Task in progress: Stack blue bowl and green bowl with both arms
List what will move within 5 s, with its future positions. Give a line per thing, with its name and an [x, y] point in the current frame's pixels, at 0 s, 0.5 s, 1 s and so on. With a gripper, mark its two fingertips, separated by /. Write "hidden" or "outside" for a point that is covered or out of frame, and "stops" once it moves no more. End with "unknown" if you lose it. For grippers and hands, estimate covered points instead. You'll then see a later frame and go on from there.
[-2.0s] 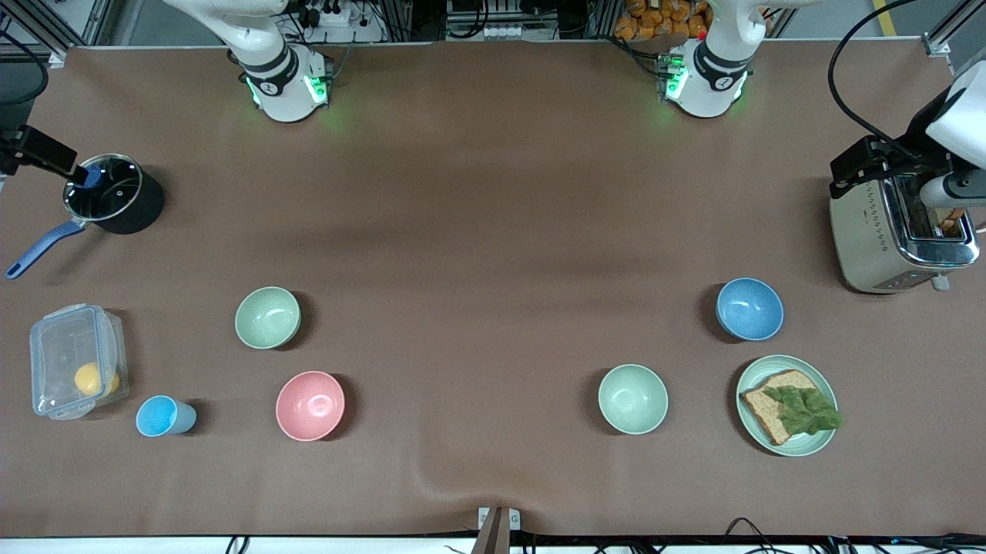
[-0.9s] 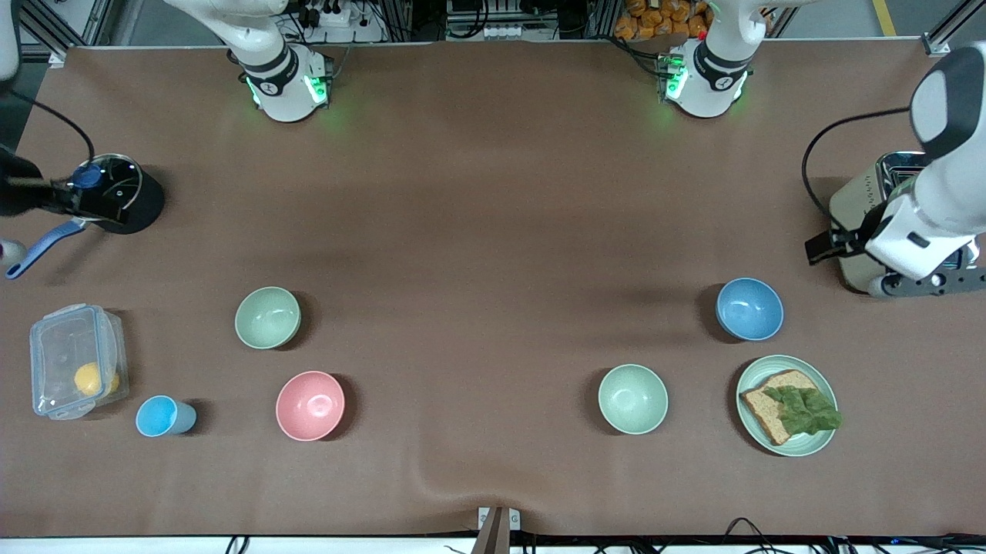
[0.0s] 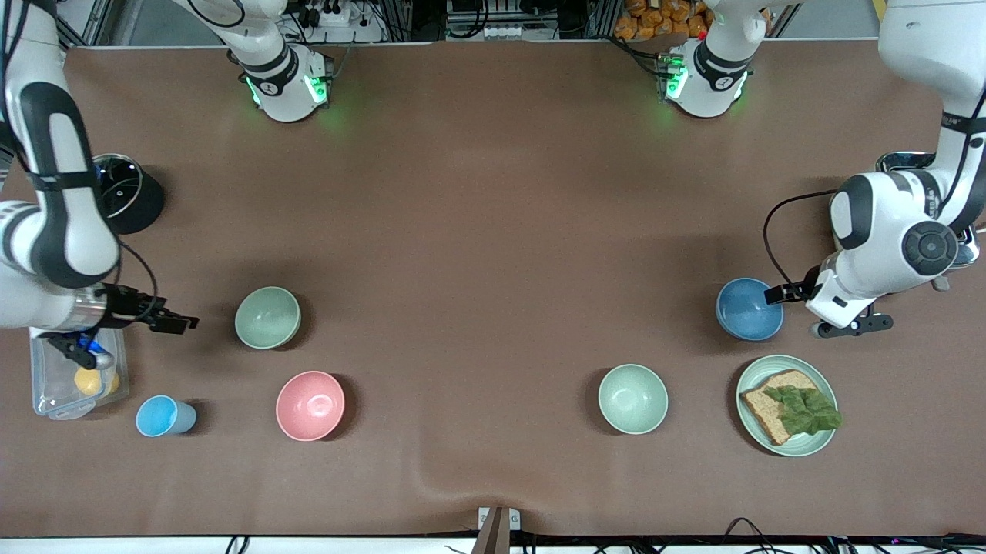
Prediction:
green bowl: [267, 317] [267, 317] [267, 317] [270, 336] [271, 336] [326, 335] [401, 334] [465, 333] [486, 338] [499, 336] [505, 336]
blue bowl: [749, 309] [749, 309] [749, 309] [745, 304] [743, 305] [742, 307] [740, 307] [734, 304] [722, 303] [715, 303] [702, 302]
robot's left gripper: [773, 301]/[816, 295] [764, 303]/[802, 297] [764, 302]/[790, 298] [771, 302]/[776, 301] [772, 303]/[774, 303] [768, 309]/[771, 309] [775, 306]/[777, 306] [768, 305]/[770, 304] [754, 303]/[756, 303] [747, 304]/[749, 304] [734, 305]/[736, 305]
robot's right gripper: [163, 303]/[193, 322] [216, 314]/[243, 335] [232, 316]/[255, 335] [255, 327]/[258, 331] [252, 322]/[253, 324] [309, 319]/[311, 320] [383, 316]/[385, 318] [450, 314]/[451, 316] [471, 320]/[473, 322] [481, 319]/[482, 321] [477, 319]/[492, 336]

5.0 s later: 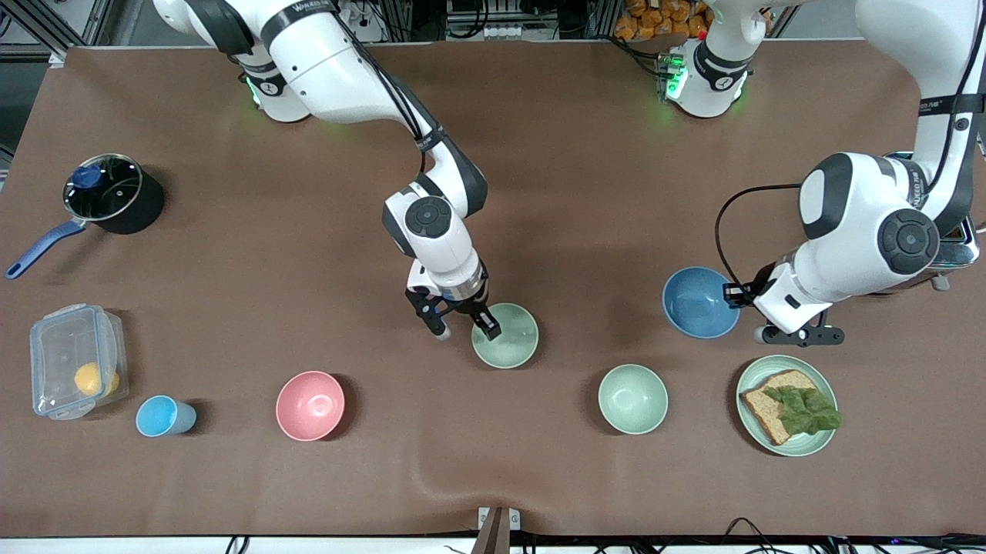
blue bowl: [701, 302] [661, 301] [609, 313] [558, 325] [508, 337] stops
robot's left gripper: [733, 305]/[735, 305] [689, 301]/[691, 301] [606, 311]/[608, 310] [547, 322]/[549, 321] [535, 323]/[537, 322] [529, 319]/[531, 318] [529, 318]/[531, 317] [527, 316]/[529, 315] [529, 317]/[531, 316] [524, 321]/[537, 314] [518, 340]/[553, 319]
robot's right gripper: [477, 318]/[492, 337] [435, 297]/[457, 333] [410, 323]/[415, 366] [456, 328]/[461, 366] stops

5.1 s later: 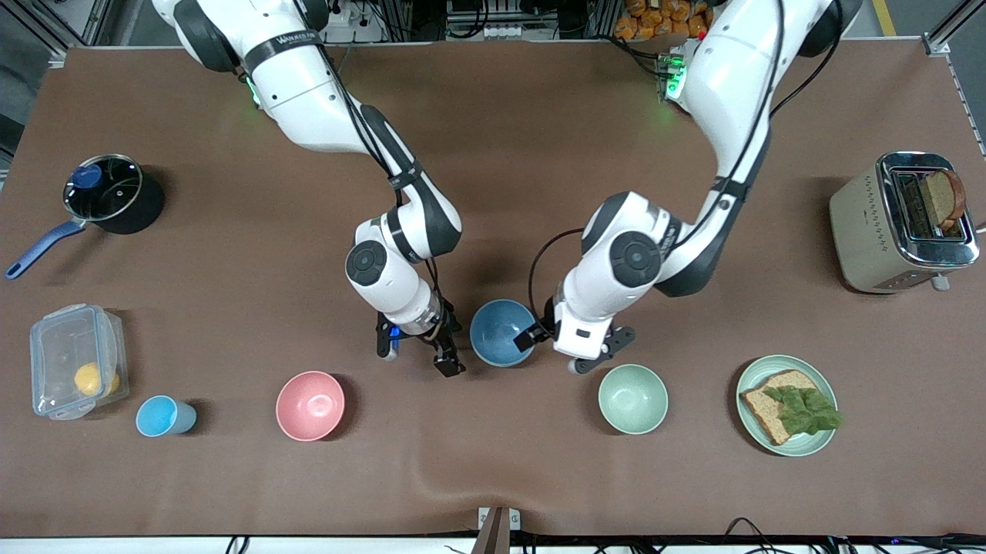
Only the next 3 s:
robot's left gripper: [525, 346]/[560, 323] [604, 331]/[648, 307] [758, 288]/[811, 267] [834, 242]/[893, 224] [836, 215]/[898, 200] [833, 204]/[898, 195] [843, 203]/[909, 195]
robot's right gripper: [458, 332]/[461, 370] [441, 335]/[443, 374] [354, 318]/[368, 359] [226, 288]/[257, 310] [113, 246]/[158, 259] [79, 203]/[133, 212] [50, 188]/[111, 193]

